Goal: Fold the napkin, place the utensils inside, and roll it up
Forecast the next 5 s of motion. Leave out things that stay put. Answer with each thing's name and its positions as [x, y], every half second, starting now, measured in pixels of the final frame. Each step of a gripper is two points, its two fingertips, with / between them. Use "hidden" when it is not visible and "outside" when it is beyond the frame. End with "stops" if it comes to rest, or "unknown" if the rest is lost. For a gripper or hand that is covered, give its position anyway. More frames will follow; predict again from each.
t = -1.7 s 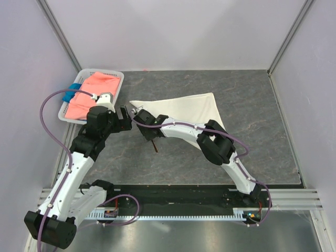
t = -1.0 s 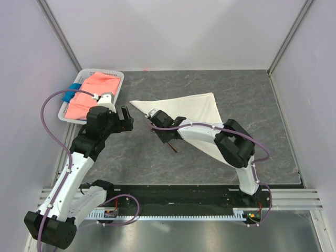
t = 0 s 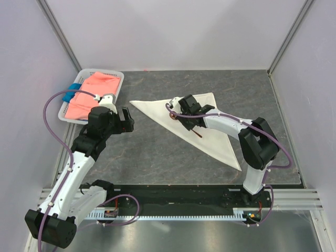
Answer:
robot's right gripper: [186, 125]/[186, 125] [187, 129]/[187, 129] [188, 129]/[190, 127] [190, 126]/[203, 121] [221, 152]/[229, 158] [229, 159]/[235, 168] [231, 163]/[235, 171] [234, 160]/[237, 169] [234, 161]/[237, 170] [233, 164]/[236, 172] [235, 167]/[235, 168]

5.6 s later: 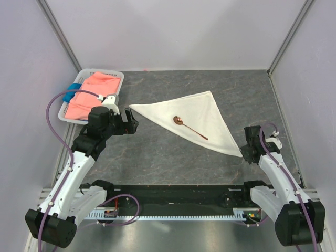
white cloth napkin: [194, 121] [191, 119] [188, 117] stops
robot's right gripper: [244, 155]/[244, 155] [228, 134]/[228, 134] [198, 126]/[198, 126] [184, 125]/[184, 125] [180, 126]/[180, 126] [179, 127]/[179, 127] [171, 122]/[182, 122] [203, 140]/[212, 144] [206, 145]/[212, 149] [204, 144]/[209, 148] [203, 142]/[209, 148]

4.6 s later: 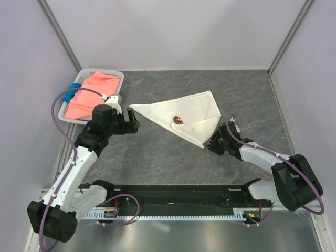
white cloth napkin: [186, 115] [186, 115] [186, 115] [186, 115] [187, 116] [198, 126] [203, 130] stops
copper spoon: [191, 128] [191, 128] [191, 128] [191, 128] [192, 128] [205, 136] [211, 140] stops
robot's left gripper: [123, 124]/[139, 124] [123, 124]/[139, 124] [123, 124]/[140, 124] [123, 124]/[140, 124] [124, 124]/[140, 124] [135, 139]/[148, 134] [137, 142]/[147, 135] [141, 135]/[148, 129] [143, 131]/[147, 126] [145, 128]/[146, 128] [158, 122]/[158, 122]
robot's right gripper: [204, 144]/[209, 148] [203, 142]/[209, 148] [201, 142]/[206, 147] [205, 144]/[207, 146] [207, 143]/[207, 143] [228, 150]/[228, 150] [228, 153]/[236, 157] [226, 144]/[236, 149] [225, 145]/[235, 150] stops

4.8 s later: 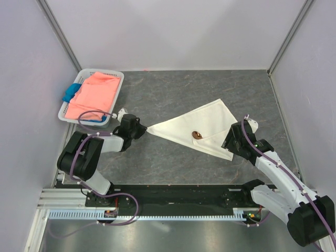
white cloth napkin: [203, 130] [207, 130] [211, 130] stops
robot's left gripper: [146, 128]/[146, 128] [181, 121]/[181, 121] [211, 134]/[211, 134] [222, 140]/[222, 140] [229, 145]/[229, 145] [230, 151]/[230, 151] [225, 149]/[235, 155] [222, 141]/[232, 150] [182, 134]/[194, 137] [183, 140]/[191, 141] [191, 142]/[191, 142]
robot's right gripper: [223, 144]/[234, 149] [224, 141]/[234, 145] [224, 139]/[234, 143] [224, 138]/[234, 143] [225, 138]/[234, 143] [225, 138]/[235, 143] [230, 138]/[241, 143] [231, 131]/[243, 137] [227, 141]/[234, 144] [226, 143]/[232, 146] [225, 143]/[233, 146]

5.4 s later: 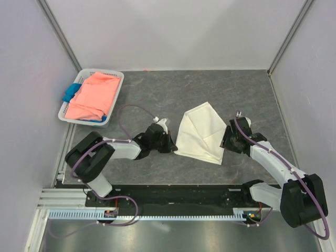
white cloth napkin: [201, 134] [181, 143] [177, 144] stops
robot's left gripper: [177, 149]/[177, 149] [147, 157]/[151, 157] [141, 154]/[153, 153] [161, 155]/[173, 155] [159, 160]/[170, 160] stops
robot's right gripper: [221, 145]/[229, 148] [193, 158]/[201, 157] [185, 166]/[191, 164] [183, 165]/[188, 163] [179, 160]/[184, 159] [178, 160]/[183, 159] [179, 158]/[179, 158] [179, 157]/[182, 156] [185, 170]/[190, 169] [186, 172]/[189, 171] [189, 171]/[189, 171]

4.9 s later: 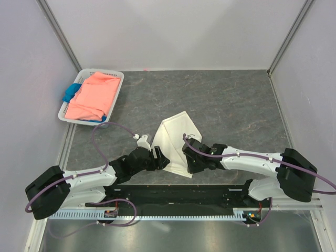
robot's left gripper: [158, 161]/[169, 161] [159, 161]/[170, 161] [155, 146]/[167, 145] [141, 154]/[152, 152] [144, 160]/[154, 158] [149, 160]/[154, 159] [152, 159]/[152, 159] [152, 157]/[152, 157] [152, 157]/[152, 157] [153, 158]/[153, 158] [146, 157]/[156, 153]
robot's right gripper: [189, 171]/[189, 171] [191, 175]/[196, 173] [184, 165]/[188, 164] [185, 170]/[187, 169] [185, 172]/[187, 171] [184, 172]/[187, 171] [173, 168]/[184, 162] [160, 172]/[170, 162] [162, 169]/[171, 161] [166, 165]/[169, 162] [167, 163]/[167, 163]

